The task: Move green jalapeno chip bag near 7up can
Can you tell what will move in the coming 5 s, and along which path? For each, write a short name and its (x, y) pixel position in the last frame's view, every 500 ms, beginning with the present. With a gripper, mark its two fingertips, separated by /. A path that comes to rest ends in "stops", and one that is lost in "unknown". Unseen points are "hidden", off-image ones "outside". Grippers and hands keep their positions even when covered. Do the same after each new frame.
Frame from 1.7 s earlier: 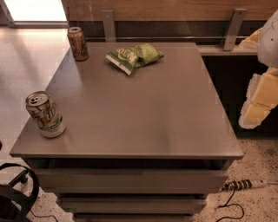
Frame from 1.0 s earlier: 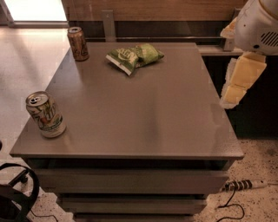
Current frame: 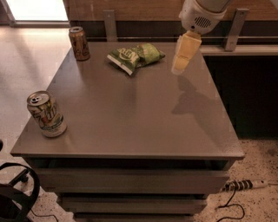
robot gripper: (176, 72)/(180, 17) (161, 66)/(166, 18) (152, 65)/(159, 22) (147, 67)/(154, 28) (139, 68)/(147, 33) (138, 69)/(146, 35) (136, 72)/(144, 40) (133, 74)/(140, 46) (131, 72)/(138, 49) (134, 66)/(137, 55) (136, 62)/(138, 56)

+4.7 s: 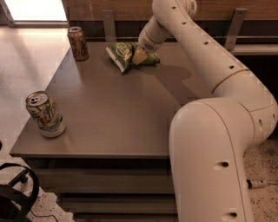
green jalapeno chip bag: (131, 56) (133, 54) (135, 51) (139, 49) (145, 46) (150, 44) (153, 46) (147, 55) (135, 65) (123, 77) (114, 86)
robot gripper: (135, 64)/(136, 58) (137, 62)/(138, 56) (139, 60)/(140, 54) (142, 57)/(144, 51) (148, 55)/(149, 49) (154, 55)/(154, 48) (159, 57)/(159, 51) (153, 66)/(153, 59) (144, 76)/(144, 69) (133, 87)/(133, 80) (126, 96)/(125, 88)

